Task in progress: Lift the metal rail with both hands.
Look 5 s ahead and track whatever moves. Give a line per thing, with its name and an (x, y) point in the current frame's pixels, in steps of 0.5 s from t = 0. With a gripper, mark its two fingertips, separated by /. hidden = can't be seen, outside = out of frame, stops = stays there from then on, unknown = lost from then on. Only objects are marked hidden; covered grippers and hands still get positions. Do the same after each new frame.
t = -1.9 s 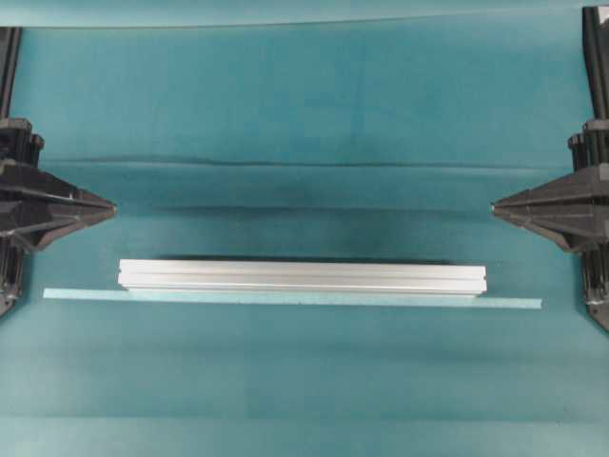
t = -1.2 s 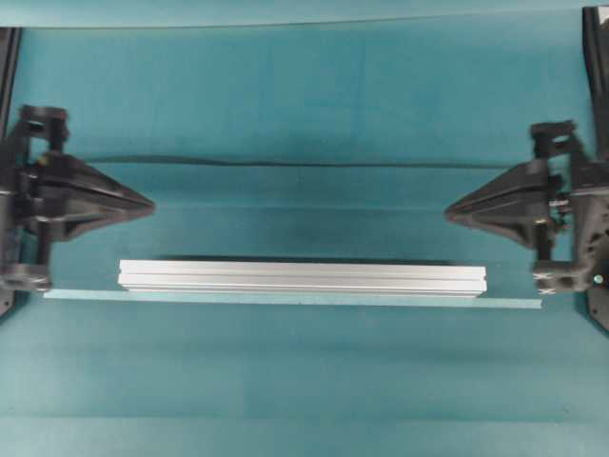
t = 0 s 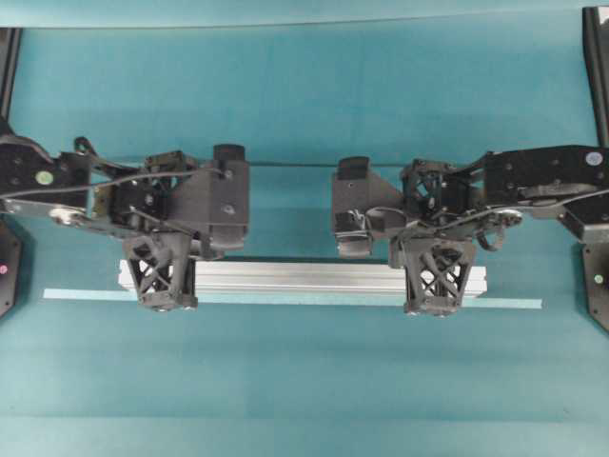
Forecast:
silver metal rail: (303, 277) (303, 277) (303, 277) (303, 277) (303, 277) (303, 277) (303, 277) (303, 277) (304, 275) (306, 270) (311, 257)
robot's left gripper: (235, 255)/(235, 255) (237, 255)/(236, 263) (229, 240)/(222, 305) (234, 249)/(227, 311) (235, 251)/(228, 310) (232, 255)/(225, 313) (230, 259)/(225, 309) (228, 274)/(226, 296) (226, 272)/(224, 294) (225, 259)/(222, 283) (221, 246)/(218, 272)
robot's right gripper: (389, 269)/(389, 266) (390, 275)/(390, 257) (389, 303)/(388, 242) (393, 309)/(394, 248) (394, 314)/(395, 256) (392, 317)/(394, 260) (391, 313)/(392, 265) (393, 301)/(394, 277) (394, 302)/(395, 278) (407, 295)/(408, 268) (416, 286)/(417, 257)

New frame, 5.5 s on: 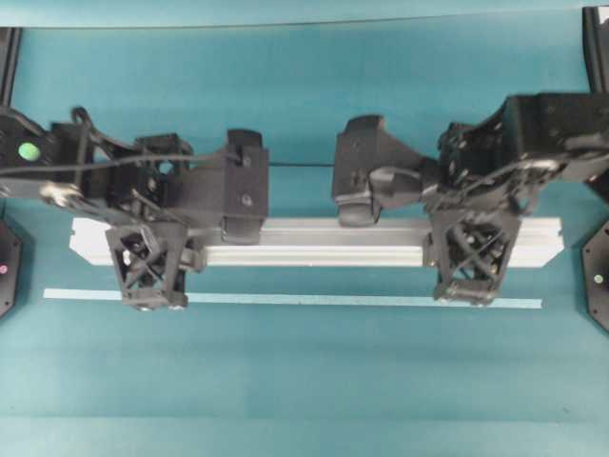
silver metal rail: (316, 242) (314, 225) (314, 206) (315, 190) (316, 192) (308, 208) (306, 231) (301, 243) (300, 253) (300, 262) (302, 269)
robot's left gripper: (222, 234)/(220, 262) (218, 216)/(217, 246) (215, 199)/(214, 231) (217, 184)/(215, 218) (217, 184)/(216, 218) (212, 196)/(210, 228) (220, 218)/(219, 246) (216, 233)/(215, 258) (223, 244)/(222, 268) (229, 255)/(228, 278) (227, 261)/(225, 283)
robot's right gripper: (432, 268)/(434, 237) (439, 255)/(440, 222) (452, 239)/(454, 204) (458, 225)/(461, 188) (458, 226)/(461, 189) (435, 246)/(438, 212) (417, 258)/(420, 229) (408, 270)/(410, 242) (398, 276)/(400, 250) (393, 284)/(394, 259) (393, 292)/(395, 268)

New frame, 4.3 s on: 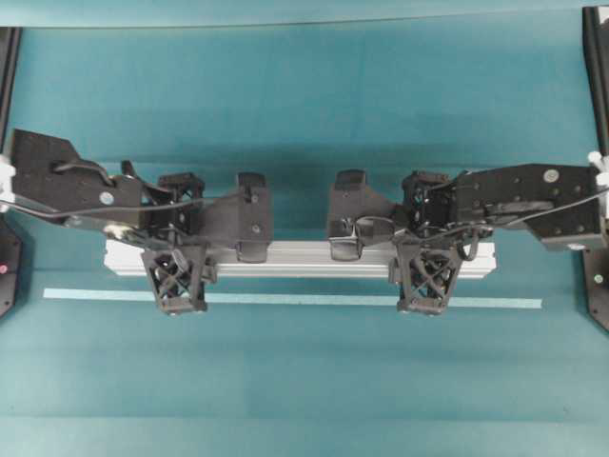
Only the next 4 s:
silver metal rail: (300, 259) (301, 266) (303, 274) stops
robot's left gripper: (226, 251)/(225, 274) (229, 260)/(228, 282) (227, 266)/(226, 287) (228, 268)/(226, 289) (228, 268)/(226, 290) (231, 271)/(229, 293) (233, 258)/(228, 311) (233, 240)/(228, 302) (215, 217)/(209, 286)
robot's right gripper: (393, 280)/(394, 255) (395, 291)/(397, 266) (394, 295)/(395, 271) (395, 298)/(397, 274) (391, 298)/(393, 274) (389, 297)/(391, 273) (387, 310)/(391, 256) (383, 304)/(386, 246) (389, 270)/(393, 206)

